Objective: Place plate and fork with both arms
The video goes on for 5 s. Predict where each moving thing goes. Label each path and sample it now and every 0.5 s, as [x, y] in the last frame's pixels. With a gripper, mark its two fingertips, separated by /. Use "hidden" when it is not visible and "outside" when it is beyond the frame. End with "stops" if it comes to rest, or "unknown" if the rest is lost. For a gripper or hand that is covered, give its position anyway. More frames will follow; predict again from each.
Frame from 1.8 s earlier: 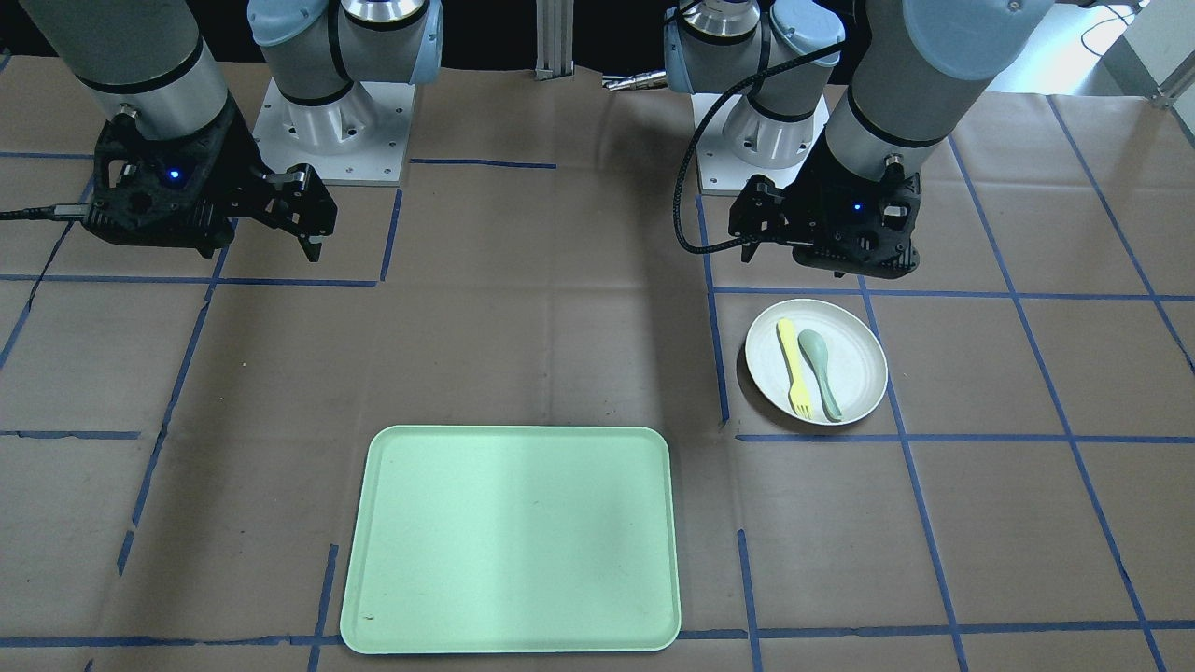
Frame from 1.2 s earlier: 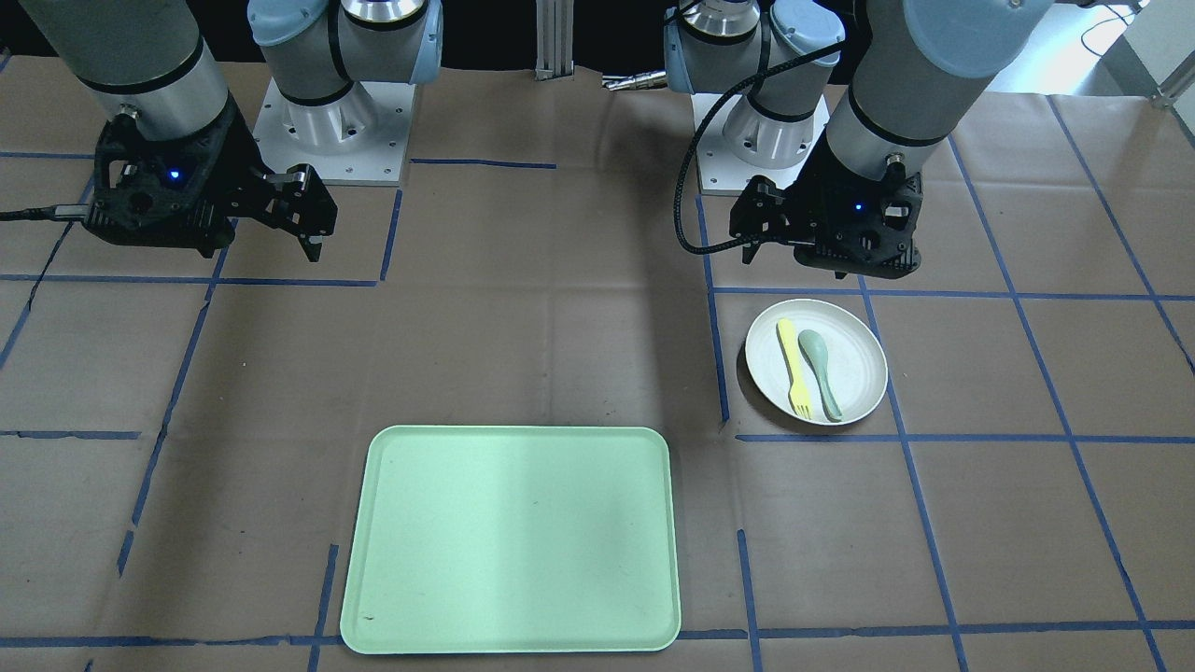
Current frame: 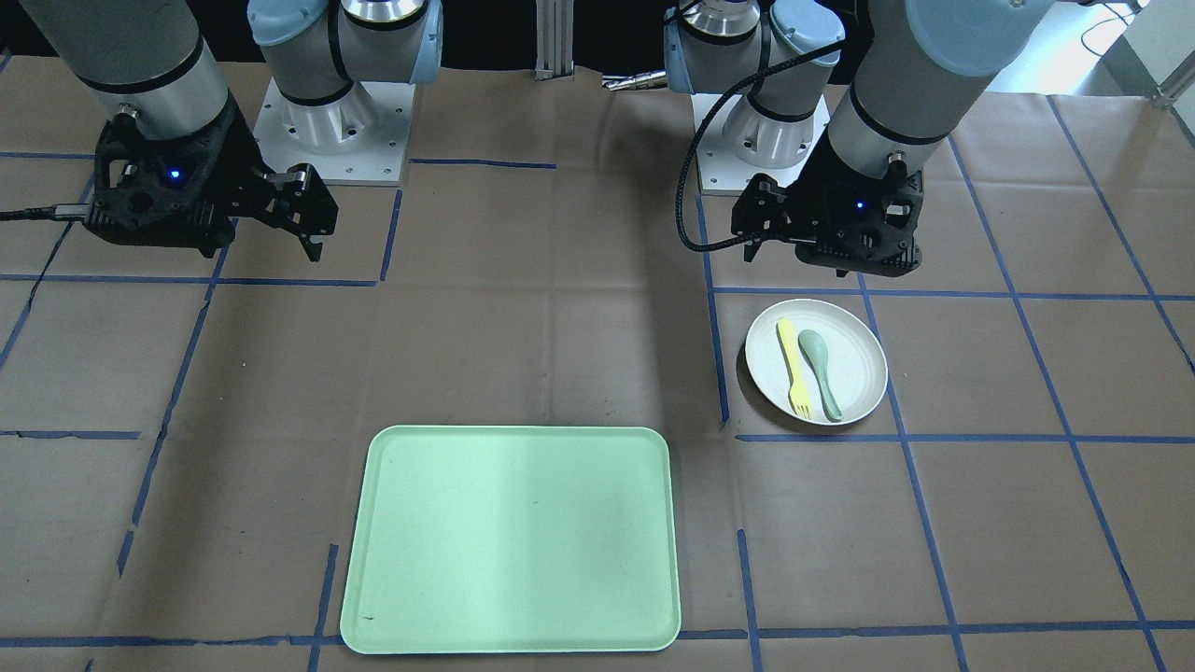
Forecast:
white round plate: [816, 360] [816, 360] [816, 360] [816, 360] [816, 360] [816, 360] [815, 358] [813, 356] [810, 354] [794, 360] [744, 404]
yellow plastic fork: [794, 368] [794, 368] [794, 368] [794, 368] [794, 368] [794, 368] [792, 365] [791, 362] [788, 359] [771, 366] [717, 410]
grey-green spoon: [820, 371] [820, 371] [820, 371] [820, 371] [820, 371] [820, 371] [818, 370] [817, 367] [814, 364] [798, 370] [747, 413]
robot's left gripper: [836, 268]/[754, 253] [883, 264]/[808, 245] [930, 283]/[865, 272] [927, 324]/[868, 317] [922, 356]/[870, 350] [909, 358]/[865, 353] [893, 359]/[861, 355] [882, 358]/[867, 356] [875, 356]/[873, 356] [872, 342]/[870, 342] [849, 355]/[847, 355]

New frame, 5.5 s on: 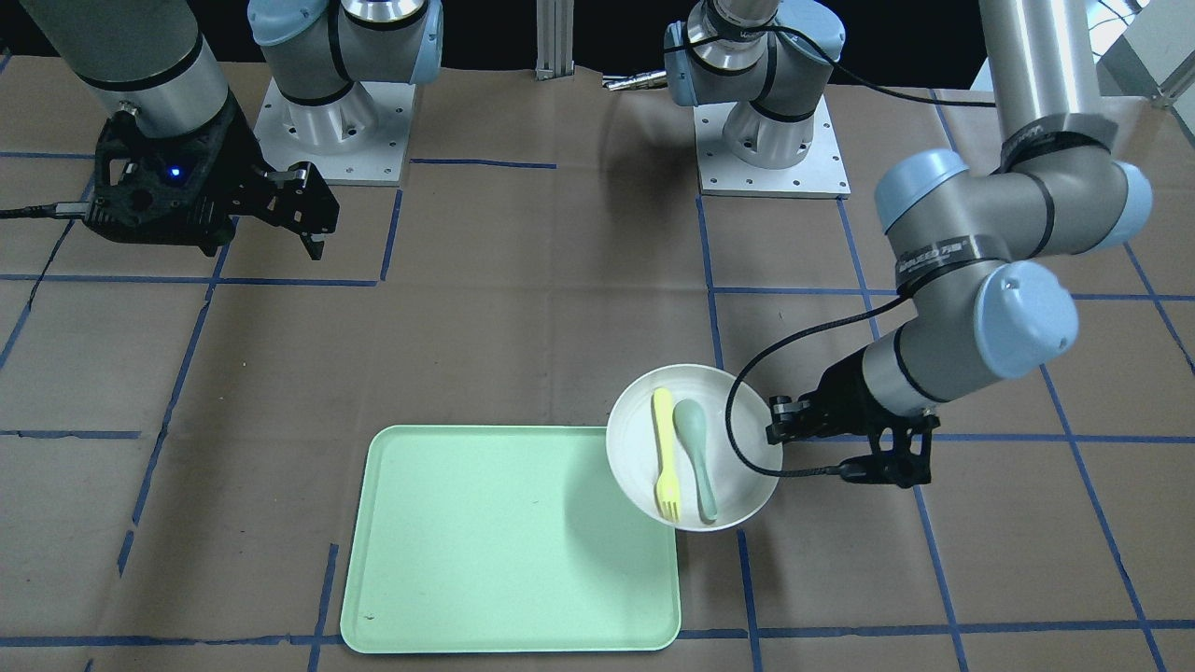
white round plate: [695, 446] [624, 488] [554, 531] [521, 549] stops
yellow plastic fork: [665, 454] [597, 494] [529, 534] [497, 551] [497, 547] [497, 545] [497, 545] [497, 545] [497, 545] hidden hidden
grey-green spoon: [696, 455] [628, 497] [560, 539] [528, 556] [528, 553] [528, 551] [528, 551] [528, 551] [528, 551] hidden hidden
robot's left gripper: [775, 434]/[773, 434] [663, 534]/[660, 534] [611, 554]/[609, 553] [607, 543]/[603, 542] [644, 512]/[603, 507] [765, 366]/[676, 357] [809, 245]/[719, 240] [790, 234]/[708, 227] [792, 246]/[712, 237] [798, 243]/[718, 233] [802, 240]/[723, 231]
robot's right gripper: [315, 251]/[219, 247] [315, 251]/[219, 247] [314, 251]/[217, 247] [316, 251]/[220, 247] [316, 251]/[220, 247] [317, 254]/[221, 250] [328, 278]/[234, 272] [377, 351]/[284, 345] [476, 469]/[383, 465] [503, 513]/[431, 510] [514, 528]/[470, 526]

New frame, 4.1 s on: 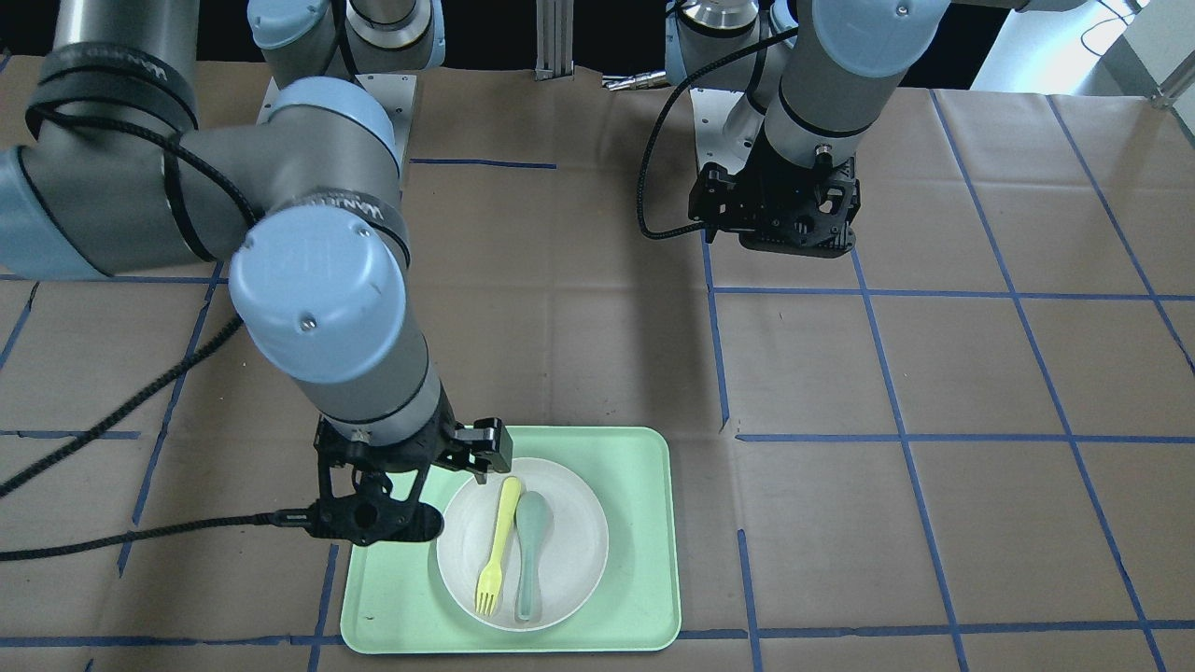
robot's left gripper: [794, 246]/[714, 236] [800, 242]/[720, 233] [803, 240]/[723, 231] [805, 239]/[726, 231] [819, 240]/[739, 233] stops
robot's right gripper: [490, 487]/[399, 483] [508, 516]/[442, 513] [515, 530]/[475, 528] [522, 530]/[489, 529] [522, 533]/[490, 532] [520, 535]/[488, 534] [520, 538]/[488, 537] [520, 539]/[489, 538] [516, 545]/[490, 544] [507, 548]/[498, 547] [507, 550]/[498, 549]

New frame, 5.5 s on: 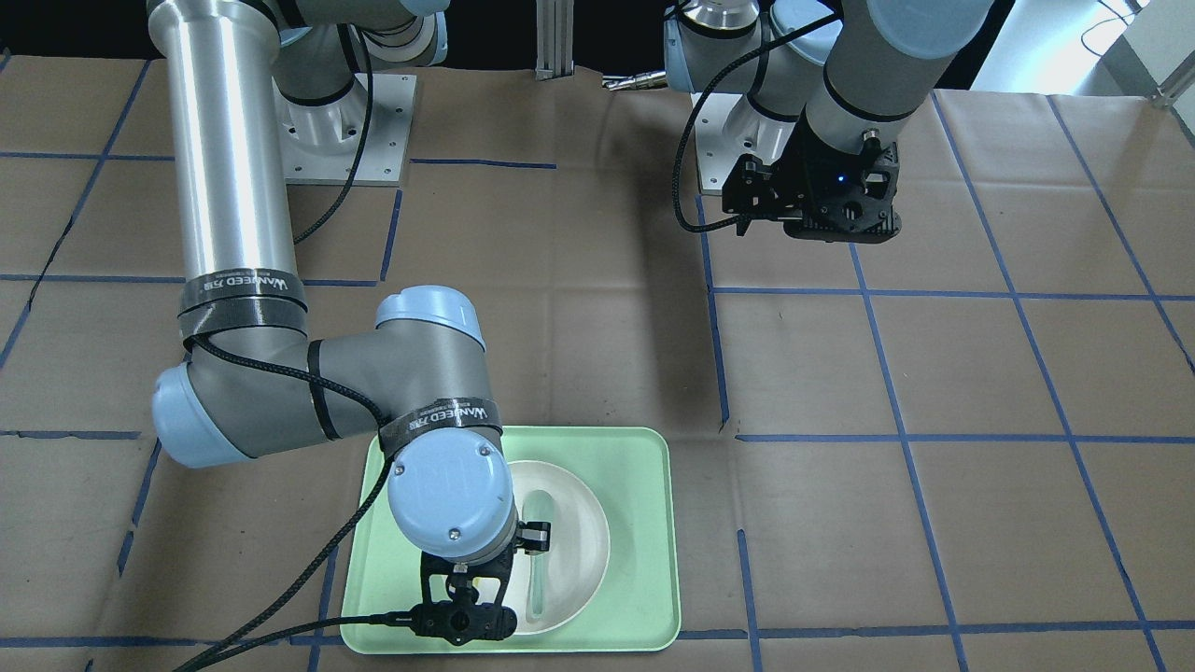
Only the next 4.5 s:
yellow plastic fork: hidden hidden [386, 546] [403, 558] [411, 559] stops
robot's right gripper: [494, 543]/[485, 542] [408, 544]/[399, 544] [394, 544]/[386, 543] [407, 551]/[389, 551] [424, 550]/[347, 548] [360, 500]/[269, 507] [316, 364]/[220, 370] [359, 290]/[264, 291] [350, 270]/[258, 272] [333, 256]/[241, 256]

